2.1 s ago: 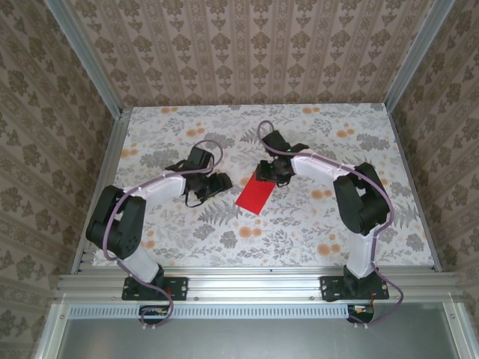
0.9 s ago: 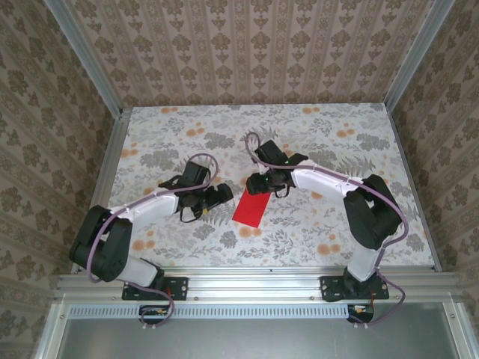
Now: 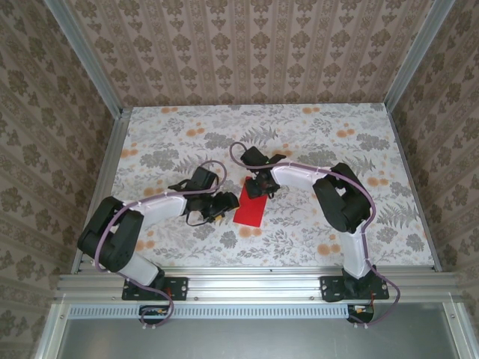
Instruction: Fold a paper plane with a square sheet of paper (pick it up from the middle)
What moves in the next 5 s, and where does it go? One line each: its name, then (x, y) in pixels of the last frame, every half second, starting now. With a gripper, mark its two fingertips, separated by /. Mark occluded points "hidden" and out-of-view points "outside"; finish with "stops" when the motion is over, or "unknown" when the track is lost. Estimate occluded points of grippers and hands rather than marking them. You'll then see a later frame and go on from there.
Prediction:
robot's left gripper: (224, 215)/(237, 207) (229, 217)/(239, 211) (231, 222)/(242, 215) (235, 223)/(247, 215) (233, 222)/(247, 214) (234, 221)/(249, 214) (237, 221)/(253, 213) (242, 216)/(255, 210) (239, 216)/(250, 209) (243, 212)/(254, 205) (253, 213)/(264, 206)

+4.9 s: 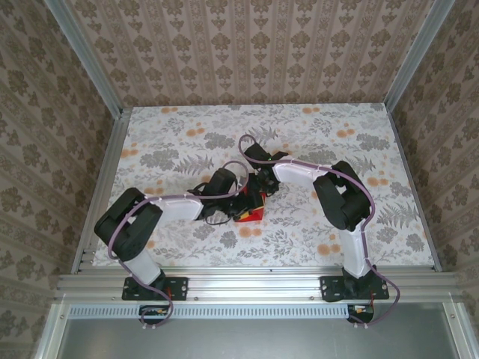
robot's left gripper: (252, 212)/(263, 205) (248, 217)/(259, 210) (248, 206)/(255, 198) (253, 205)/(258, 198) (246, 208)/(251, 203) (239, 213)/(241, 212) (238, 210)/(238, 210) (236, 211)/(238, 210) (240, 209)/(248, 205) (240, 208)/(247, 205) (247, 203)/(254, 199)
robot's right gripper: (252, 191)/(263, 191) (252, 191)/(263, 191) (252, 191)/(263, 191) (252, 191)/(263, 191) (252, 191)/(263, 191) (252, 190)/(262, 190) (251, 194)/(259, 195) (253, 200)/(257, 201) stops

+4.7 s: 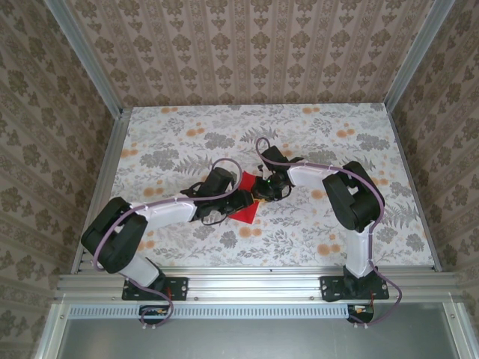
robot's left gripper: (245, 205)/(252, 201) (247, 202)/(253, 198) (247, 202)/(252, 198) (246, 203)/(253, 198) (247, 203)/(252, 199) (247, 204)/(251, 200) (247, 204)/(251, 201) (247, 204)/(251, 201) (243, 205)/(250, 200) (239, 211)/(243, 207) (239, 211)/(243, 208)

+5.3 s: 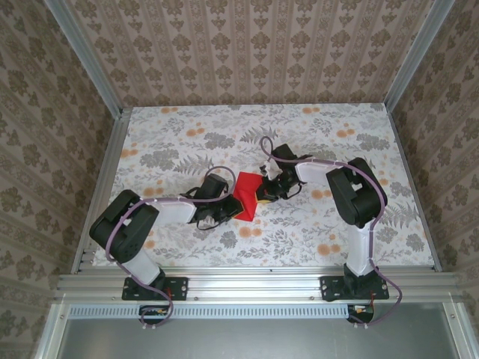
robot's left gripper: (238, 212)/(241, 210) (239, 212)/(240, 212) (239, 212)/(239, 212) (239, 212)/(239, 212) (243, 202)/(245, 201) (246, 202)/(248, 201) (245, 203)/(248, 202) (244, 204)/(246, 203) (242, 205)/(248, 202) stops
robot's right gripper: (256, 201)/(256, 201) (256, 201)/(256, 201) (256, 201)/(256, 201) (256, 200)/(257, 201) (257, 200)/(257, 200) (257, 200)/(257, 200) (254, 199)/(259, 200) (253, 196)/(261, 199) (253, 195)/(261, 199) stops

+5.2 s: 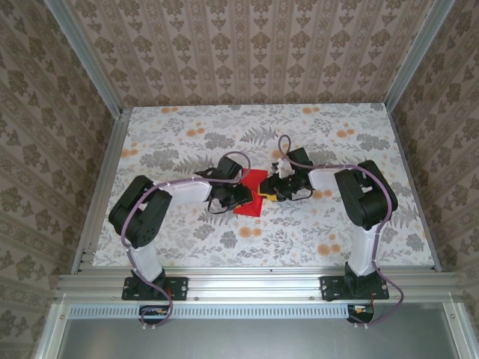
robot's left gripper: (242, 204)/(249, 200) (243, 202)/(251, 199) (244, 204)/(252, 200) (244, 204)/(251, 200) (244, 204)/(252, 200) (243, 205)/(254, 200) (243, 207)/(249, 204) (241, 211)/(244, 210) stops

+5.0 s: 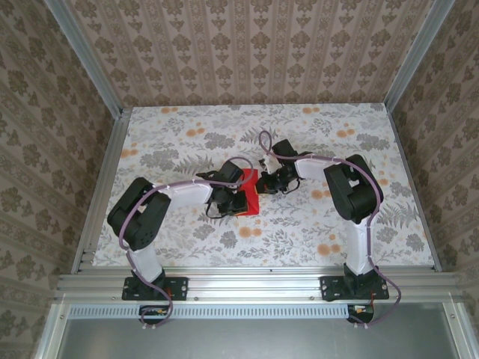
robot's left gripper: (242, 211)/(244, 211) (245, 204)/(248, 203) (251, 199)/(254, 198) (250, 200)/(252, 199) (248, 202)/(251, 201) (248, 203)/(250, 202) (250, 202)/(253, 201) (252, 202)/(255, 201) (253, 205)/(258, 203) (253, 207)/(258, 204) (255, 209)/(260, 206)

